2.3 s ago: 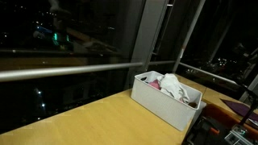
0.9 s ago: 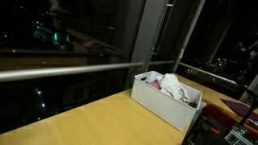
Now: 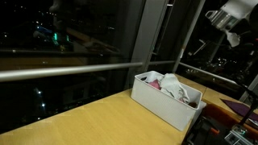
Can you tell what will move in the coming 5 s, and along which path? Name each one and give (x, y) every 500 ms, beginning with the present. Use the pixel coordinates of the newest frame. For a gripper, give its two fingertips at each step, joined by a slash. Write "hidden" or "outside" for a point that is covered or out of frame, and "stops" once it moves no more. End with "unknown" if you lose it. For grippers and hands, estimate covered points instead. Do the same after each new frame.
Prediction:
white towel: (173, 87) (173, 89) (173, 90) (173, 89) (174, 83) (172, 67) (157, 71) (137, 85) (133, 95) (126, 117) (120, 132)
gripper: (191, 55)/(186, 58) (178, 79)/(173, 84) (170, 86)/(165, 92) (169, 87)/(167, 90) (172, 80)/(171, 81) (174, 56)/(173, 58) (156, 34)/(156, 37) (131, 63)/(131, 66) (135, 79)/(134, 82) (140, 75)/(140, 82) (158, 60)/(158, 70)

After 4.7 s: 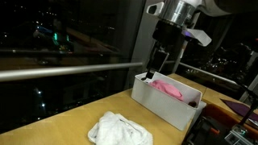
pink garment: (166, 90) (166, 90) (166, 90) (167, 91) (168, 93) (168, 90) (170, 81) (179, 58) (200, 27) (181, 30) (160, 48)
navy garment: hidden hidden hidden hidden (162, 94) (162, 93) (160, 85) (161, 70) (164, 48) (134, 63) (122, 81)
gripper: (148, 69)/(148, 77) (163, 60)/(163, 69) (162, 72)/(161, 80) (158, 87)/(157, 94) (156, 94)/(154, 99) (155, 90)/(155, 91) (159, 77)/(159, 77) (166, 51)/(166, 51) (175, 12)/(175, 12) outside (133, 37)/(133, 37)

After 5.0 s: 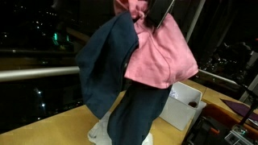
pink garment: (160, 48) (150, 77) (121, 132) stops
navy garment: (122, 81) (119, 104) (83, 137) stops
gripper: (133, 37)/(133, 37) (131, 59)/(132, 61) (132, 59)/(138, 65) (148, 57)/(153, 68) (162, 70)/(165, 79) (167, 80)/(169, 87) (163, 86)/(164, 93) (160, 94)/(162, 101) (159, 97)/(160, 104) (159, 99)/(159, 102) (162, 95)/(162, 95)

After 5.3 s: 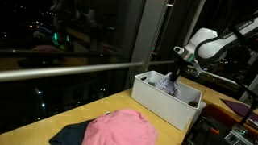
purple and white checkered garment: (167, 87) (169, 71) (176, 51) (166, 47) (132, 62) (120, 78) (124, 94) (121, 120) (119, 125) stops
gripper: (167, 80)/(167, 80) (176, 52)/(176, 52) (188, 13)/(188, 13) outside outside (139, 17)/(139, 17) (149, 57)/(149, 57) (149, 63)/(152, 66) (165, 60)/(173, 67) (169, 68)/(175, 75) (157, 77)/(162, 85)

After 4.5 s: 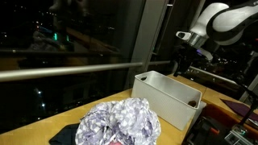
peach printed shirt: hidden hidden hidden hidden hidden hidden hidden hidden (154, 92) (155, 85) (159, 74)
light grey sock: hidden hidden hidden hidden hidden hidden hidden hidden (154, 86) (156, 74) (163, 50)
gripper: (169, 68)/(174, 76) (157, 78)/(161, 85) (153, 83)/(157, 90) (151, 84)/(155, 92) (152, 89)/(156, 96) (152, 90)/(156, 97) (154, 92)/(157, 98) (152, 93)/(153, 96) (151, 89)/(152, 90) (154, 73)/(155, 74) (161, 50)/(162, 51)

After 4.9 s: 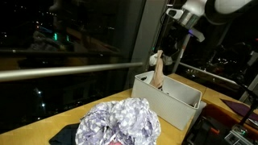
peach printed shirt: (158, 77) (163, 64) (158, 60) (152, 55) (145, 54) (133, 54) (128, 59) (126, 65) (124, 73) (122, 83) (125, 93)
light grey sock: (160, 60) (171, 24) hidden hidden hidden hidden hidden hidden (135, 35) (138, 60) (143, 83)
gripper: (159, 58)/(160, 59) (169, 21)/(170, 22) outside outside outside outside outside (147, 7)/(148, 7) (132, 34)/(133, 34) (137, 59)/(138, 59) (146, 87)/(147, 88)

